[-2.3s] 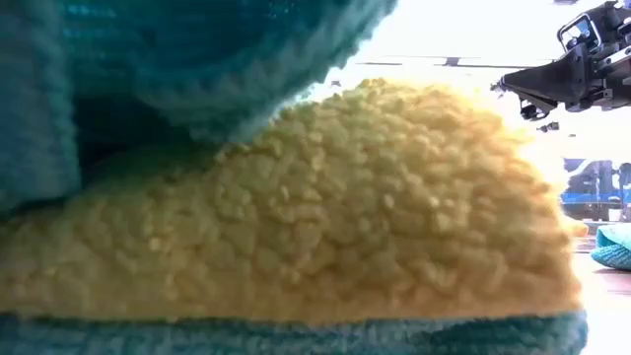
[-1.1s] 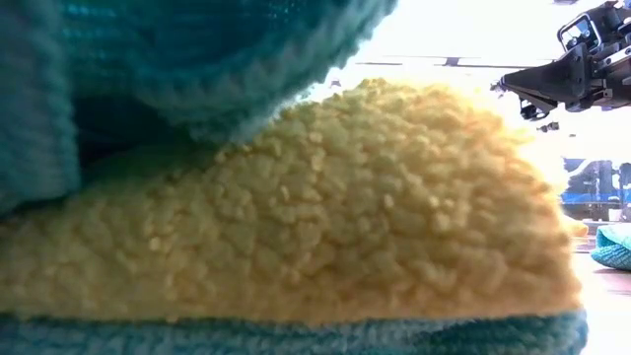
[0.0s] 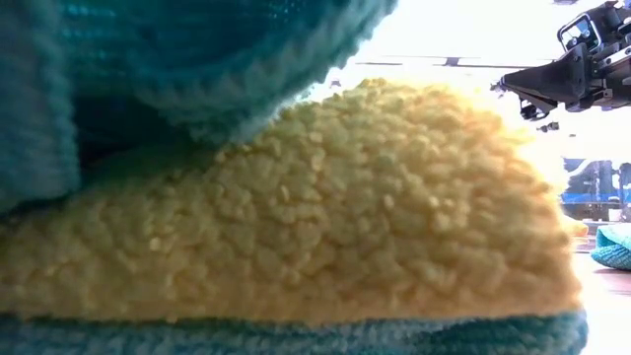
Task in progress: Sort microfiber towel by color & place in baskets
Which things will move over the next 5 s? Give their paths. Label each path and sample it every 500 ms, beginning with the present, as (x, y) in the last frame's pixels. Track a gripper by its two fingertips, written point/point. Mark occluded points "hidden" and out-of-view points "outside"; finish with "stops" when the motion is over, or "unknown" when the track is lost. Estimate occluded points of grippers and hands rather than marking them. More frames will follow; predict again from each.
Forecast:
light blue microfiber towel: (615, 248) (615, 248) (615, 248) (615, 248) (615, 248) (615, 248) (615, 248) (615, 248) (615, 248) (611, 235) (592, 175)
robot's right gripper: (502, 83)/(502, 83) (502, 83)/(502, 83) (502, 83)/(502, 83) (501, 83)/(501, 83) (493, 89)/(493, 89) (486, 61)/(486, 61) (494, 53)/(494, 53) outside outside outside outside

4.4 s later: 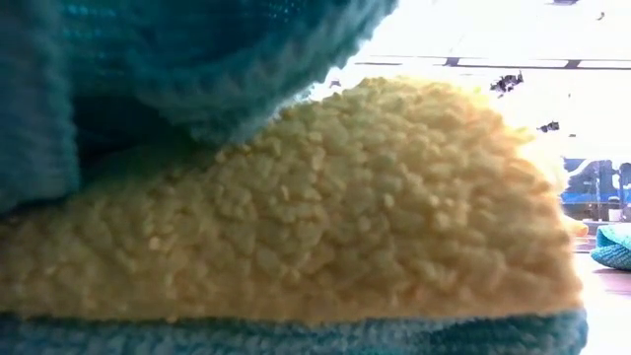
light blue microfiber towel: (615, 248) (595, 187) (576, 127) (556, 67) (543, 57) (574, 94) (596, 143) (591, 155) (576, 169) (580, 191) (588, 209)
robot's right gripper: outside outside outside outside outside (558, 46)/(558, 46) (570, 69)/(570, 69) (578, 93)/(578, 93) (504, 111)/(504, 111) (480, 177)/(480, 177) (482, 210)/(483, 210)

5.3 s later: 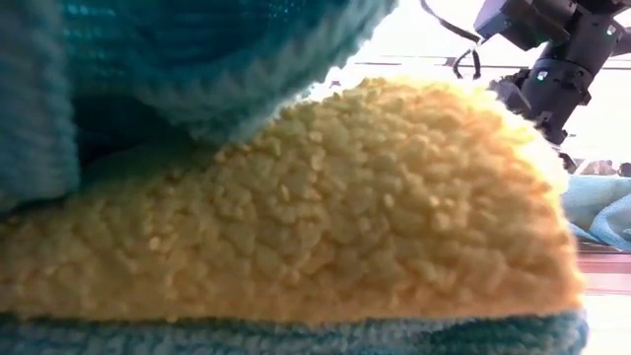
robot's left gripper: (157, 72)/(156, 71) (157, 72)/(156, 71) (157, 72)/(156, 72) (157, 72)/(156, 71) (160, 56)/(159, 56) (175, 52)/(175, 52) (203, 21)/(203, 21) outside (14, 10)/(14, 10) outside outside
robot's right gripper: (470, 201)/(479, 207) (482, 153)/(494, 161) (542, 88)/(542, 89) (560, 59)/(560, 60) (567, 58)/(567, 58) (543, 54)/(543, 54) (539, 88)/(539, 88) (524, 80)/(524, 80) stops

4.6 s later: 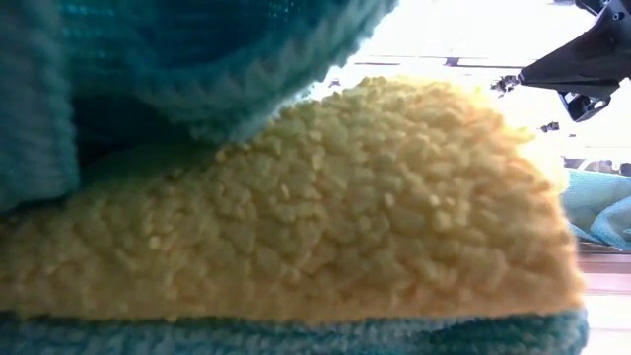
robot's left gripper: outside outside outside outside outside (46, 96)/(46, 96) (65, 148)/(65, 148) (28, 177)/(26, 180) (59, 148)/(56, 147) (102, 92)/(98, 84) (156, 19)/(149, 6)
robot's right gripper: (521, 78)/(521, 78) (522, 80)/(522, 80) (522, 80)/(522, 80) (522, 85)/(522, 85) (522, 86)/(522, 86) (512, 91)/(512, 91) (503, 98)/(503, 98) (504, 100)/(504, 100) (504, 100)/(504, 100) (504, 101)/(504, 101) (453, 77)/(453, 77)

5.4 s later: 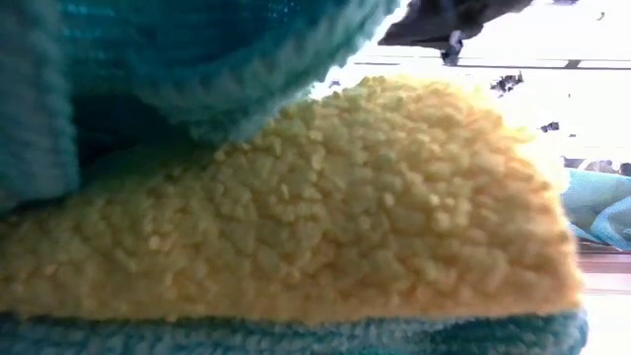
robot's left gripper: (193, 34)/(184, 21) (195, 27)/(187, 16) (188, 36)/(181, 25) (189, 40)/(183, 29) (189, 39)/(184, 28) (189, 40)/(184, 28) (189, 40)/(184, 28) (189, 41)/(183, 30) (189, 41)/(183, 30) (188, 44)/(182, 33) (186, 50)/(180, 39)
robot's right gripper: (367, 46)/(367, 46) (301, 86)/(308, 93) (297, 162)/(303, 164) (319, 95)/(319, 96) (350, 49)/(350, 51) (306, 168)/(317, 167) (323, 129)/(324, 130) (343, 51)/(345, 53) (321, 196)/(330, 193) (330, 156)/(330, 156) (400, 23)/(400, 23)

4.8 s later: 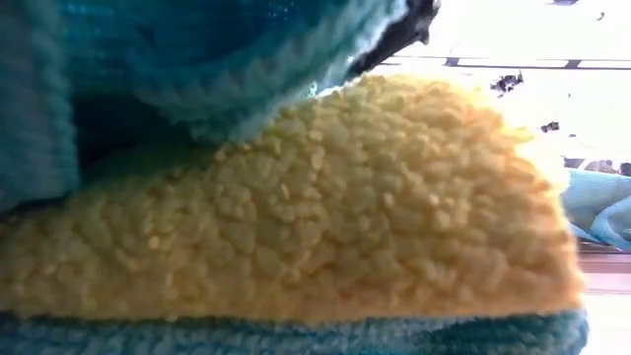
teal green microfiber towel: (325, 94) (449, 44) (562, 61) (561, 105) (560, 149) (554, 185) (552, 187) (559, 185) stops
robot's right gripper: (356, 70)/(356, 70) outside outside (545, 25)/(545, 25) (510, 119)/(510, 119) (491, 204)/(491, 204) (484, 210)/(484, 211) (494, 133)/(494, 141) (527, 88)/(524, 95) (538, 92)/(538, 92) (498, 95)/(498, 95)

